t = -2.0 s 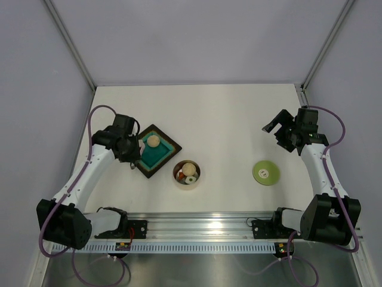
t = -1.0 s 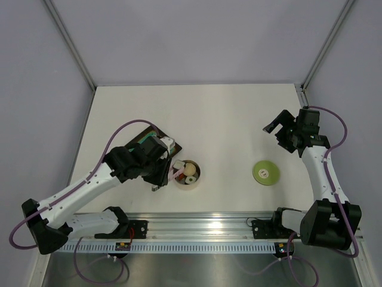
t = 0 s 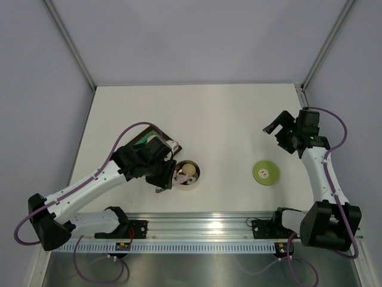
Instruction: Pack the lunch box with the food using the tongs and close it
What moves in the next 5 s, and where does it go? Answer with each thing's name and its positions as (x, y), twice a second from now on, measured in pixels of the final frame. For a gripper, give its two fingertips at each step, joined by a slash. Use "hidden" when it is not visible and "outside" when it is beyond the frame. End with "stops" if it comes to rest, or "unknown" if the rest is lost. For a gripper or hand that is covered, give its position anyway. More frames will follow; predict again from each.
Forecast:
pink-tipped metal tongs: (171, 182) (167, 169) (147, 140) (122, 119) (116, 118) (119, 117) (121, 119) (121, 119) (121, 119) hidden (121, 119)
round green lid: (266, 173) (266, 173) (266, 173) (266, 173) (266, 173) (266, 173) (266, 173) (266, 173) (265, 171) (260, 164) (259, 163)
robot's left gripper: (163, 184)/(171, 187) (169, 175)/(172, 176) (148, 142)/(151, 141) (126, 124)/(128, 122) (114, 119)/(116, 118) (113, 121)/(124, 119) (114, 120)/(130, 116) (135, 124)/(153, 122) (142, 137)/(158, 136) (141, 140)/(157, 139) (142, 149)/(158, 148)
robot's right gripper: (265, 130)/(279, 143) (265, 130)/(279, 143) (265, 130)/(279, 143) (264, 131)/(279, 144) (263, 133)/(277, 146) (262, 134)/(276, 146) (269, 137)/(285, 152) (270, 168)/(281, 183) (266, 174)/(273, 185) (268, 173)/(268, 173) (268, 172)/(268, 172)

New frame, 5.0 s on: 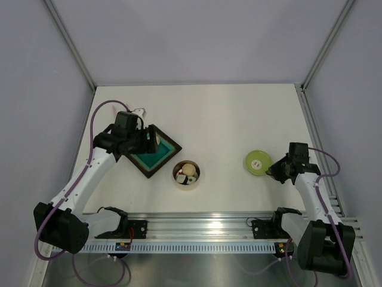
round green lid: (258, 163) (236, 163) (202, 163) (189, 171) (186, 172) stops
robot's left gripper: (142, 149)/(158, 148) (143, 158)/(158, 157) (140, 157)/(155, 155) (139, 155)/(155, 154) (139, 155)/(155, 153) (140, 156)/(156, 154) (158, 164)/(161, 163) (172, 162)/(172, 162) (179, 168)/(180, 168) (175, 164)/(175, 164) (177, 176)/(177, 176)
robot's right gripper: (268, 172)/(268, 172) (251, 170)/(251, 170) (212, 168)/(212, 168) (203, 170)/(203, 170) (200, 171)/(200, 171) (198, 170)/(201, 171) (199, 168)/(199, 168) (191, 162)/(191, 162) (188, 169)/(188, 169) (193, 167)/(193, 167) (192, 176)/(192, 176)

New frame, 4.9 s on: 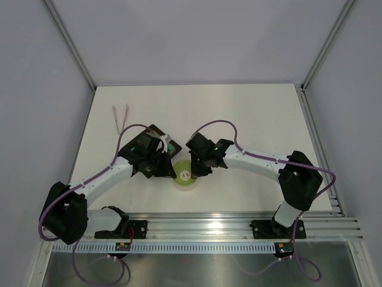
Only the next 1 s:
robot's left gripper: (176, 176)/(176, 176) (172, 166)/(172, 166) (162, 160)/(162, 160)
robot's right gripper: (193, 176)/(193, 176) (190, 165)/(190, 165) (185, 164)/(185, 164)

